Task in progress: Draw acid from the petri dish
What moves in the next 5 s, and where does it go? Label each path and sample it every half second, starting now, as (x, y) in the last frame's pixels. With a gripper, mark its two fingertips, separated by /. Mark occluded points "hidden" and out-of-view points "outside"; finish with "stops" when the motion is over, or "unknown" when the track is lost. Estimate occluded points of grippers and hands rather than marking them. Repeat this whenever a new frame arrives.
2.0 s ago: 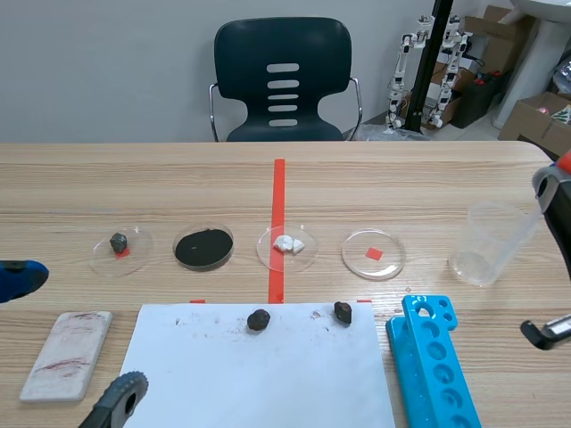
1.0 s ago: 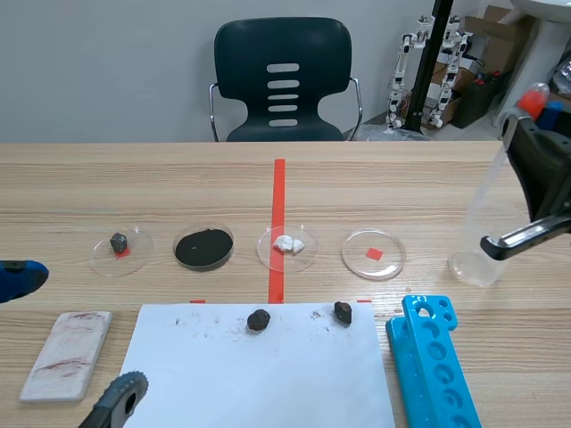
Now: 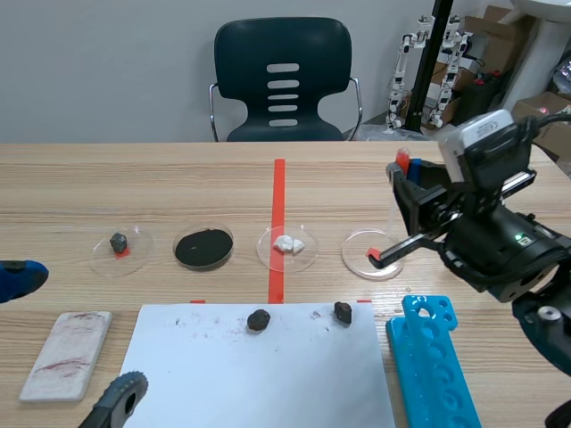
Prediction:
clear plastic dropper with red bulb: (396, 190) (393, 202) (391, 214) (393, 217) stops
robot's right gripper: (396, 171)/(398, 170) (380, 189)/(382, 189) (389, 194)/(391, 194) (393, 198)/(395, 197) stops

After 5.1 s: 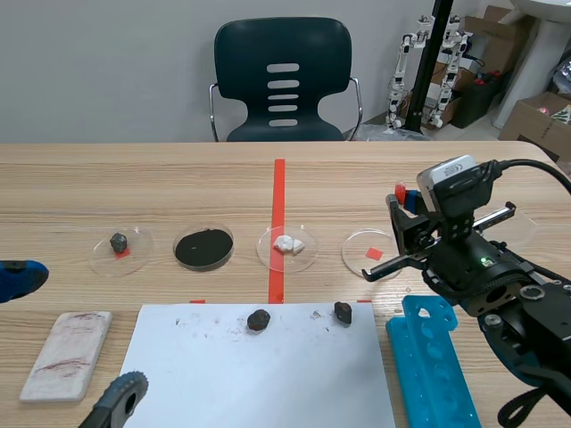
clear plastic dropper with red bulb: (395, 218) (404, 198) (414, 178) (422, 161) (427, 154) (432, 148) (435, 143) stops
robot's right gripper: (393, 200)/(398, 198) (392, 197)/(398, 195) (413, 168)/(418, 166) (419, 136)/(425, 134) (433, 106)/(440, 104) (437, 109)/(446, 106) stops

